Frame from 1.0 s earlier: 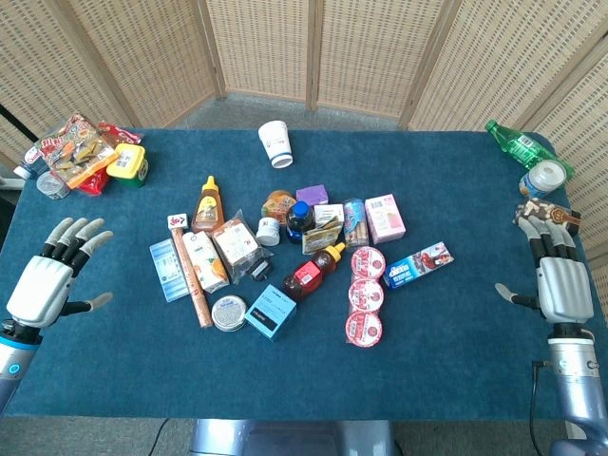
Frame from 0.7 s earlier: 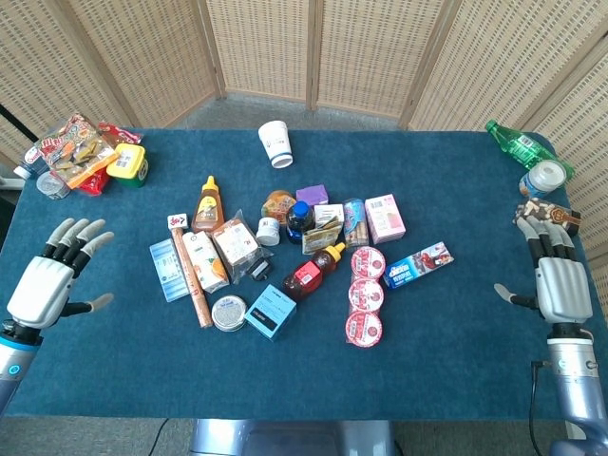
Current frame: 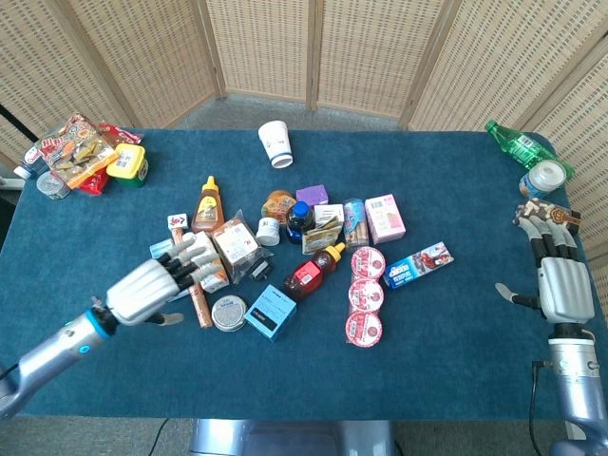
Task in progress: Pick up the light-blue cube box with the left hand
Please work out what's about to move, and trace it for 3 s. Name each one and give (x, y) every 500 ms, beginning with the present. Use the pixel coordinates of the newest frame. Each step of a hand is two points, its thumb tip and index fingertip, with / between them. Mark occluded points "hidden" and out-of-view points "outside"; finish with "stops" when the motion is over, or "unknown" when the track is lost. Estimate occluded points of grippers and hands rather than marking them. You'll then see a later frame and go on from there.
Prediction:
light-blue cube box: (271, 312) (271, 312) (271, 312) (271, 313) (274, 307) (277, 291) (280, 285)
left hand: (182, 317)/(221, 267) (234, 331)/(288, 293) (256, 337)/(311, 299) (263, 338)/(310, 305) (268, 332)/(294, 308) (269, 314)/(295, 289) (272, 310)/(297, 282)

